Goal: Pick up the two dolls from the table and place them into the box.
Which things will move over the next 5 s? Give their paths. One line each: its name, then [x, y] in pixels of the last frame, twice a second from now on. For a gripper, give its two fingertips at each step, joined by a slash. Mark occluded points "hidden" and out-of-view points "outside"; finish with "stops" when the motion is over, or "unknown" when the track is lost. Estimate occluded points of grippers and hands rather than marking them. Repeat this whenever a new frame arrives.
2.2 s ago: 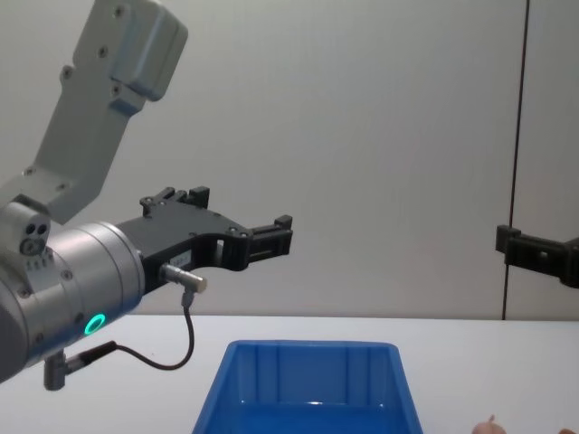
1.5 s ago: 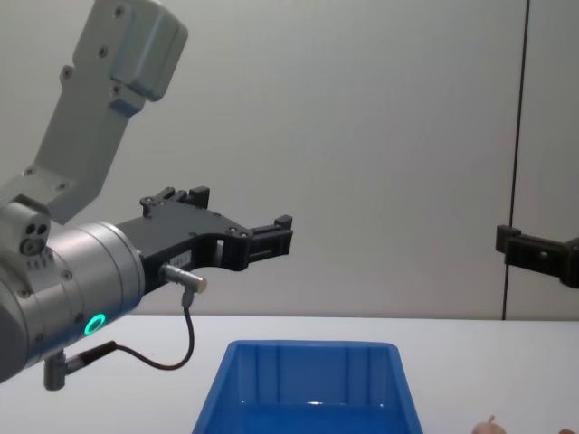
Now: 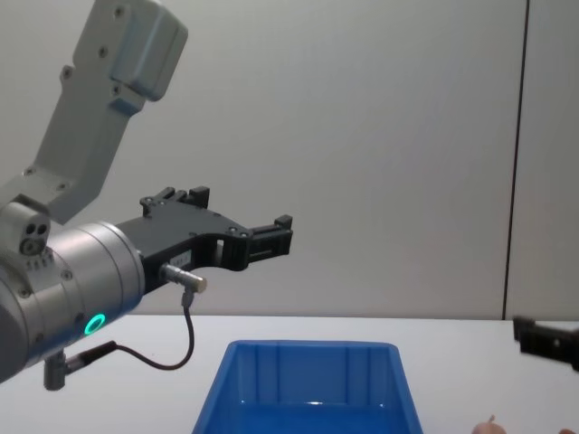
brown toy lion: [569, 432] [569, 432] [569, 432] [569, 432] [564, 428] [548, 370] [475, 322] [382, 366] [287, 431] [292, 432] [292, 432]
robot's right gripper: [521, 326]/outside [525, 402]/outside outside outside outside [534, 371]/[569, 359] [459, 313]/[491, 303] [360, 347]/[391, 335] [308, 379]/[369, 352] [350, 363]/[421, 333] [432, 371]/[510, 343]

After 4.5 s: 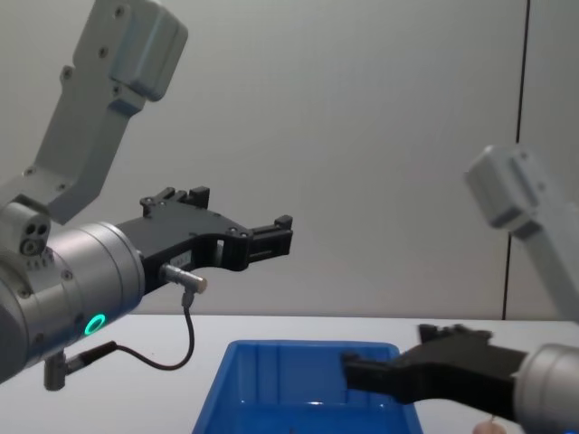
pink toy pig: [489, 429] hidden hidden [489, 429] [489, 429] [489, 429] [489, 429] [485, 422] [462, 390] [436, 367] [393, 387]
robot's right gripper: [350, 363]/[421, 333] [432, 371]/[510, 343] [464, 418]/[544, 389] outside/[533, 429] outside outside outside outside outside [421, 360]/[450, 352] [352, 320]/[390, 310]

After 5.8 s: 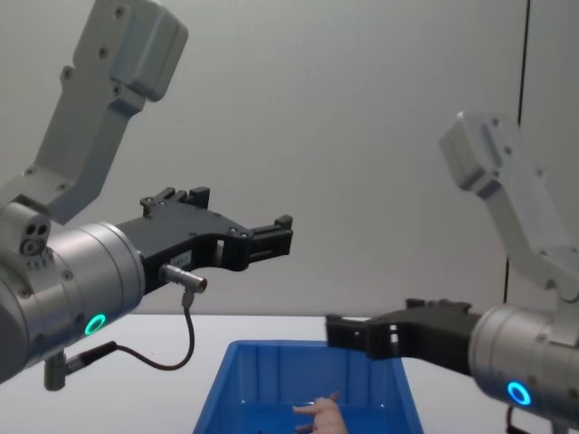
robot's left gripper: [202, 193]/[281, 219] [202, 193]/[281, 219] [201, 194]/[281, 219] [165, 207]/[246, 230] [96, 270]/[180, 289] [47, 341]/[134, 357] [33, 393]/[120, 407] [51, 414]/[134, 424] outside outside outside
robot's right gripper: [335, 326]/[410, 306] [423, 319]/[504, 300] [479, 324]/[565, 306] [497, 325]/outside [503, 326]/outside stops

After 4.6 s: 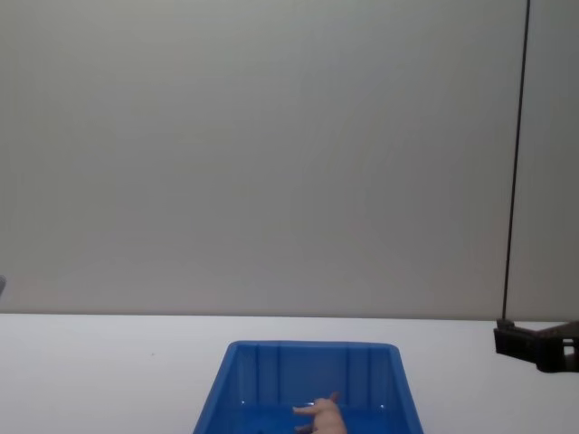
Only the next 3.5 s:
rounded blue toy: hidden hidden hidden [73, 431] [133, 357] [193, 283] [265, 278] [347, 403]
robot's left gripper: outside outside outside [77, 431]/[93, 432] [123, 324]/[136, 326] [192, 243]/[204, 245] [255, 201]/[284, 207] [306, 179]/[364, 190]

